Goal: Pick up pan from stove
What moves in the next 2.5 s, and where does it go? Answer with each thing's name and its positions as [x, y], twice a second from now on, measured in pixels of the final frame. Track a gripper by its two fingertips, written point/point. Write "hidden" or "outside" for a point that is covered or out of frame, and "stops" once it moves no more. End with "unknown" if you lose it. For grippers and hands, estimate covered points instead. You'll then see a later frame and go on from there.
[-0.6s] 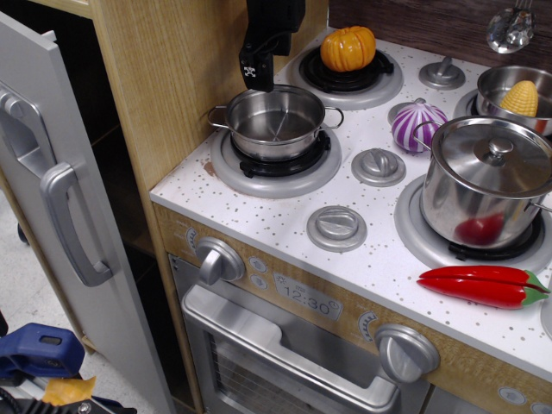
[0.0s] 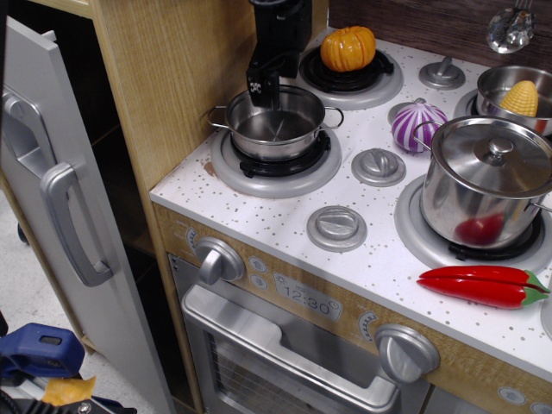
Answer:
small two-handled steel pan: [275, 122] [275, 122] [273, 118] [268, 107] [265, 85] [265, 67]
black robot gripper: [259, 105]/[275, 108] [266, 103]/[282, 108] [278, 96]/[289, 105] [274, 83]/[284, 91] [270, 60]/[280, 68] [269, 41]/[279, 49]

